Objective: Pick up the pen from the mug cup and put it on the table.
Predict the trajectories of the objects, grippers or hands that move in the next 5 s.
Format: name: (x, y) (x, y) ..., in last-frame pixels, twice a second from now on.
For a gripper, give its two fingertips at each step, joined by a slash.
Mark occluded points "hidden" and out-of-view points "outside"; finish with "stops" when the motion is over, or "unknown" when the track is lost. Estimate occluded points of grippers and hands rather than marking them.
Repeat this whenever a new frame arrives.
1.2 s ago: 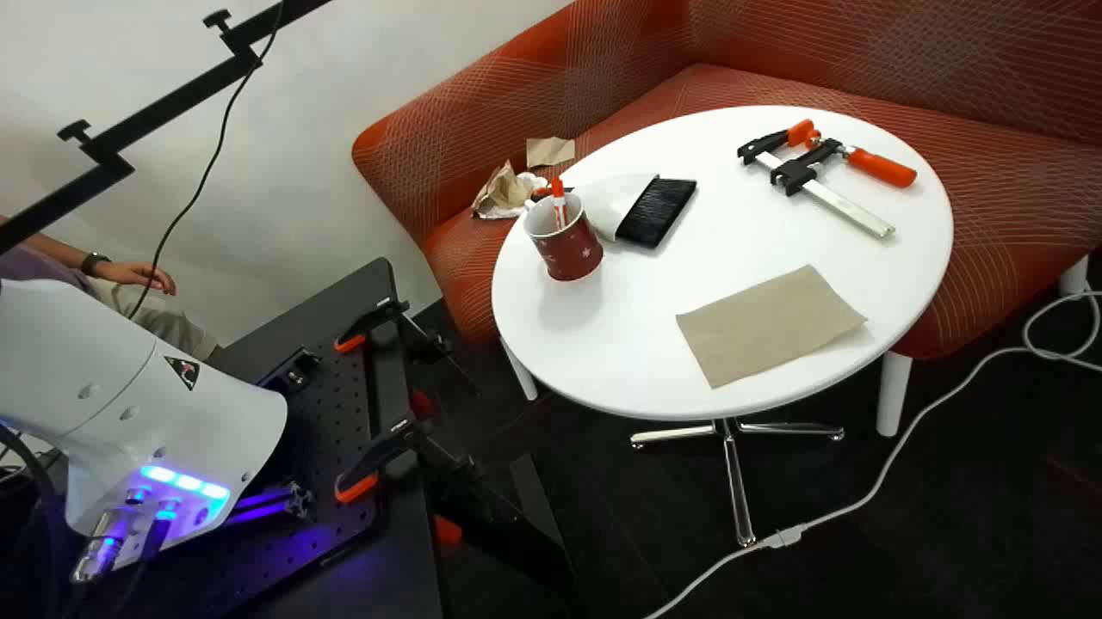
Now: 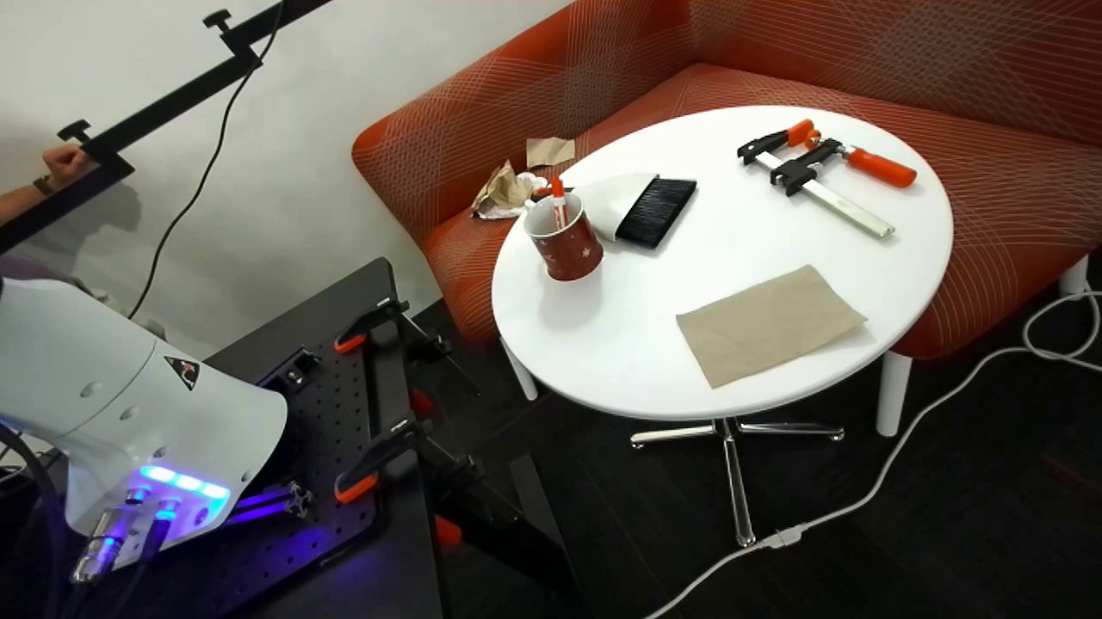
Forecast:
gripper: outside outside (463, 42)/(442, 39) (494, 57)/(461, 54) (533, 116)/(486, 107) (548, 154)/(499, 144) (548, 158)/(499, 148) (558, 166)/(507, 160) (569, 179)/(519, 174) (574, 187)/(529, 183) (564, 190)/(548, 189)

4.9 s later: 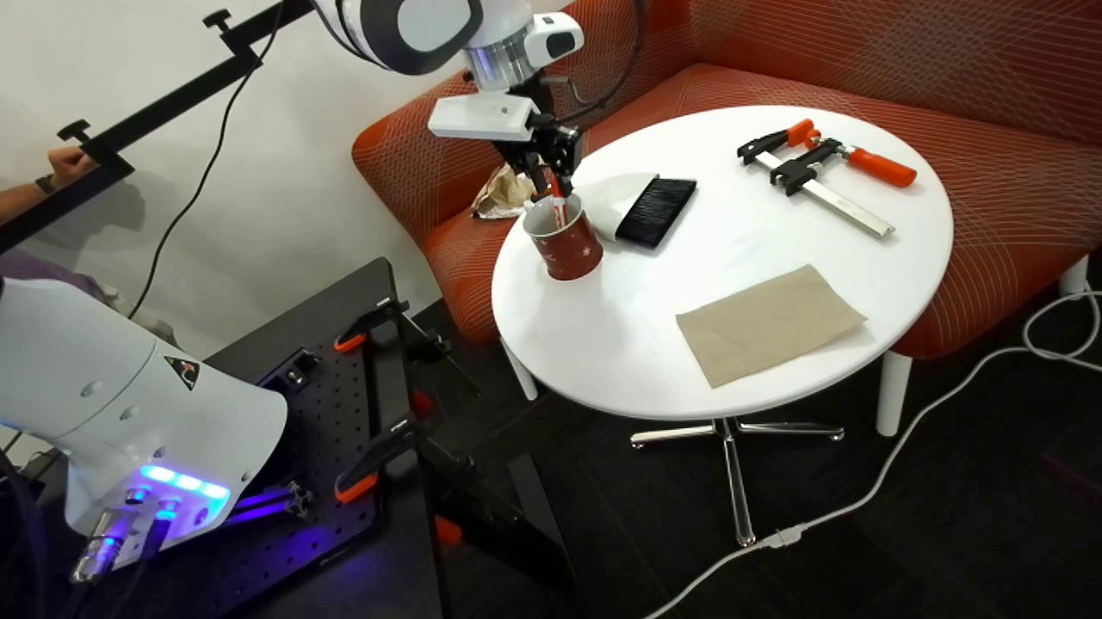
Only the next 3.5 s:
red and white marker pen: (561, 218) (553, 215) (551, 182) (568, 143) (600, 106) (648, 147) (660, 211) (658, 243)
gripper: (568, 191)/(544, 189) (561, 186)/(551, 185) (559, 150)/(550, 149) (553, 85)/(545, 85) (591, 40)/(583, 41) (669, 98)/(661, 96) (683, 181)/(676, 177) (676, 211)/(664, 200)

